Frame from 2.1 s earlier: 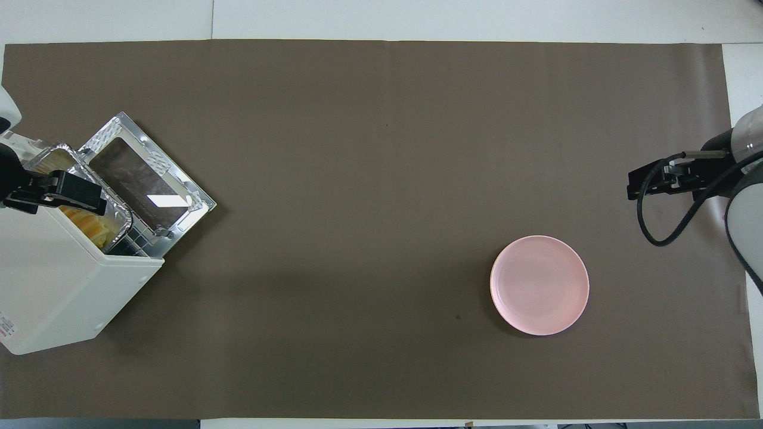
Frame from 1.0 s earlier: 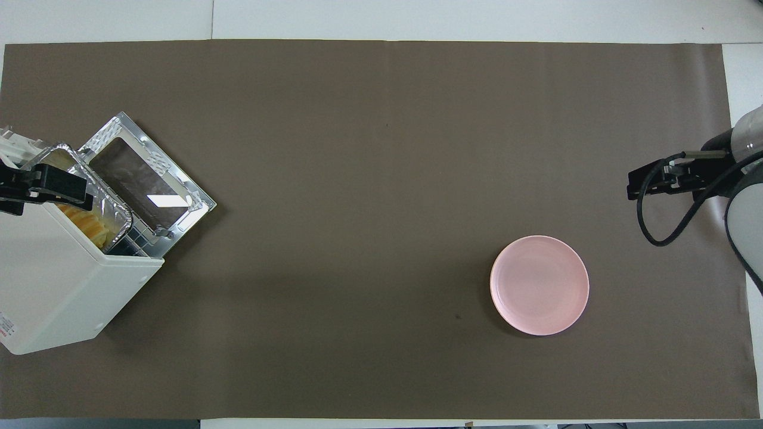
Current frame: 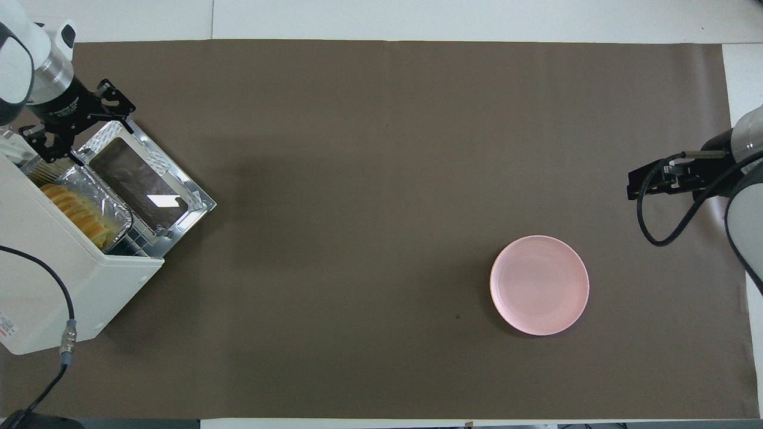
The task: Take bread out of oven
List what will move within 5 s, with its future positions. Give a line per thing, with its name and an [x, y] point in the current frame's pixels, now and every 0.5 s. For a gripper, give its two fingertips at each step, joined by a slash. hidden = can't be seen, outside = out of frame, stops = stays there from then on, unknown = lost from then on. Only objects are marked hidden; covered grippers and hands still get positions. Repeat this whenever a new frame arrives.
foil tray: [79, 200] [79, 200] [79, 200] [79, 200] [84, 199] [96, 191] [179, 191] [224, 191] [267, 195] [333, 205] [372, 222]
golden ridged bread: [75, 213] [75, 213] [75, 213] [75, 213] [78, 211] [92, 199] [177, 194] [223, 191] [246, 192] hidden [372, 224]
robot's left gripper: [125, 130]/[78, 159] [137, 143]/[94, 171] [134, 158]/[90, 185] [136, 170]/[98, 195] [121, 185]/[107, 194] [125, 173]/[124, 173] [214, 164]/[214, 165] [251, 160]/[250, 161] [302, 165]/[301, 166] [368, 191]/[367, 192] [406, 228]/[405, 228]

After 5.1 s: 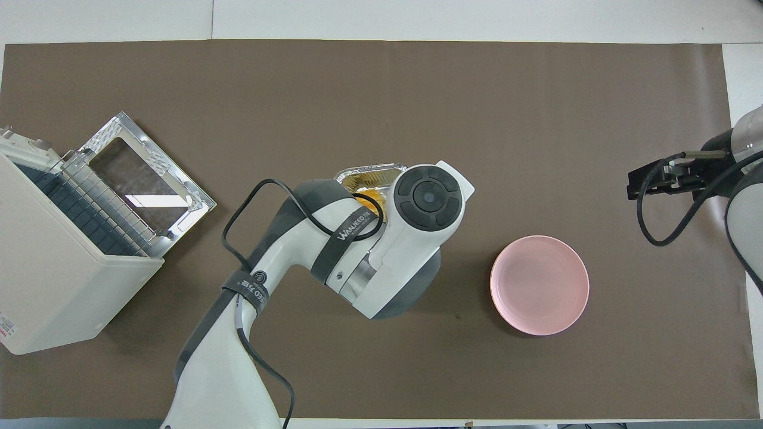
foil tray: [377, 224] [396, 254] [404, 261] stops
golden ridged bread: [372, 224] [386, 253] [393, 261] stops
robot's left gripper: [409, 233]/[409, 233] [425, 256]/[424, 256] [437, 266]/[430, 266] [443, 212]/[401, 220] [360, 146]/[310, 164] [218, 134]/[162, 146] [134, 156]/[74, 167] [125, 198]/[64, 206] [130, 216]/[70, 218] [119, 214]/[57, 214] [118, 213]/[57, 213]
robot's right gripper: [693, 194]/[632, 193] [693, 194]/[632, 193] [693, 194]/[632, 193] [693, 194]/[632, 193] [693, 194]/[632, 193] [693, 194]/[632, 193] [693, 194]/[632, 193] [693, 194]/[632, 193] [693, 194]/[632, 193] [701, 200]/[639, 201] [609, 201]/[554, 205]

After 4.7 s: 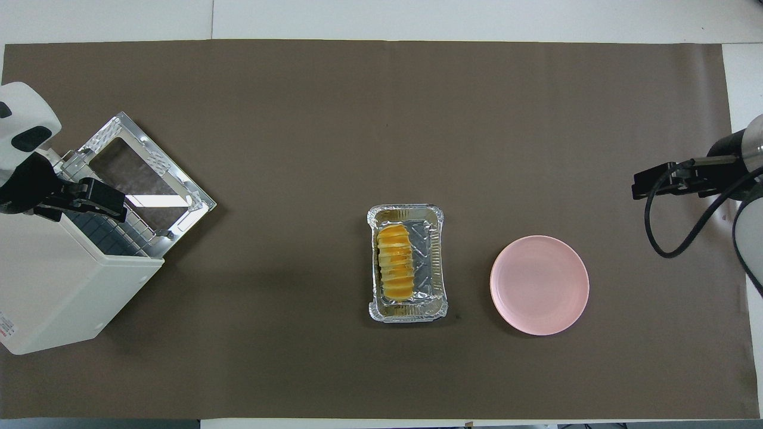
foil tray: [407, 262] [407, 262] [407, 262] [407, 262] [407, 262] [407, 262] [408, 250] [466, 218] [548, 190] stops
golden ridged bread: [395, 262] [395, 262] [395, 262] [395, 262] [395, 262] [395, 262] [398, 250] [455, 219] [533, 191] stops
robot's right gripper: [698, 190]/[637, 192] [558, 209]/[505, 213] [476, 215]/[428, 213] [459, 237]/[414, 235] [452, 255]/[409, 251] [443, 263]/[422, 261] [434, 261]/[433, 261] [496, 213]/[495, 213] [578, 198]/[577, 198] [574, 199]/[572, 199] [598, 174]/[563, 171]

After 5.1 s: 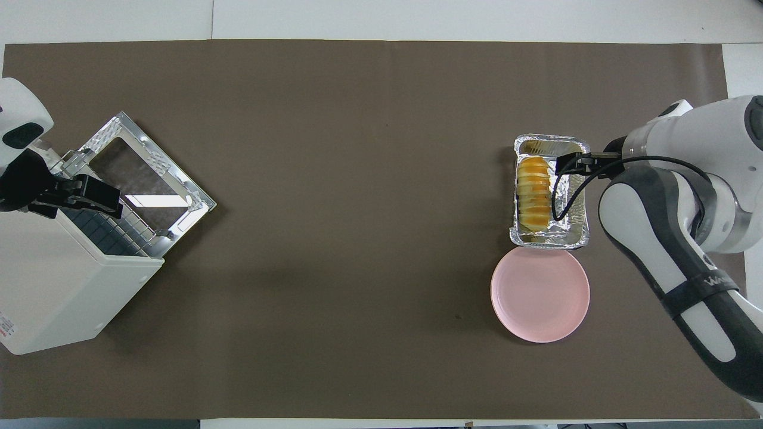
golden ridged bread: [533, 193] [533, 193] [535, 194] [536, 194] [547, 191] [553, 222] [548, 282] [547, 309] [545, 306] stops
robot's right gripper: [595, 174]/[556, 171] [570, 186]/[530, 185] [561, 194]/[530, 193] [544, 197]/[538, 197] [550, 190]/[547, 190] [569, 214]/[566, 214] [554, 288]/[550, 288] [552, 310]/[549, 310] [549, 304]/[546, 304] [551, 302]/[543, 302] [579, 274]/[534, 274]

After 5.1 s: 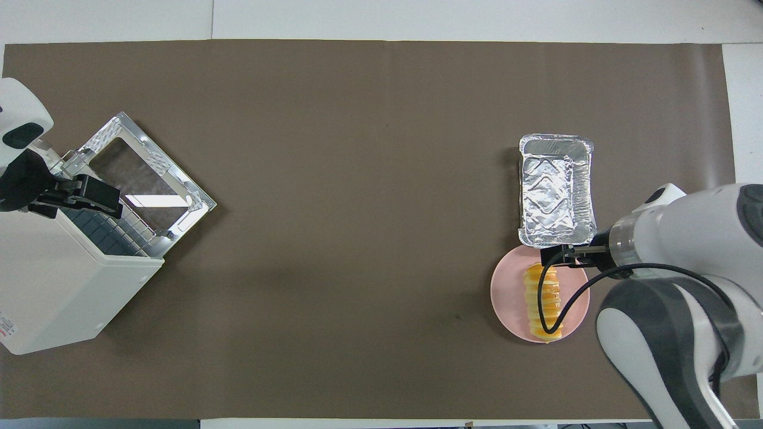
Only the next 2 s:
robot's right gripper: [596, 261]/[547, 260] [699, 221]/[638, 216] [711, 195]/[649, 191] [716, 201]/[653, 196] [718, 206]/[654, 200]

